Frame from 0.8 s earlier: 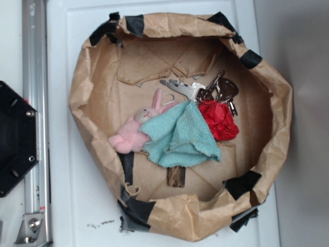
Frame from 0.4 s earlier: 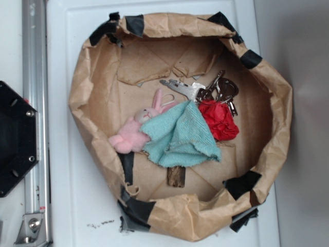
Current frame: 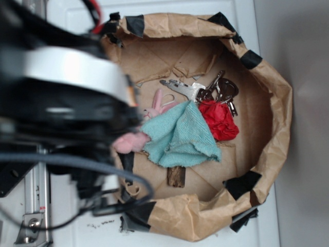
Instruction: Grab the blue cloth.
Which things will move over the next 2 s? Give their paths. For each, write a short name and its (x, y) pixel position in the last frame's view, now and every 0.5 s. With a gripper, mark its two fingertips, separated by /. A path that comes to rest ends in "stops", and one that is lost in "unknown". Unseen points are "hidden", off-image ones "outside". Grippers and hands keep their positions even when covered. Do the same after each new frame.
light blue cloth: (181, 136) (181, 136) (181, 136) (181, 134) (181, 125)
brown wood piece: (176, 173) (176, 173) (176, 173) (181, 169) (186, 165)
black robot gripper: (98, 103)/(95, 183) (153, 96)/(153, 174) (176, 102)/(171, 171) (182, 116)/(178, 154) (181, 120)/(179, 131)

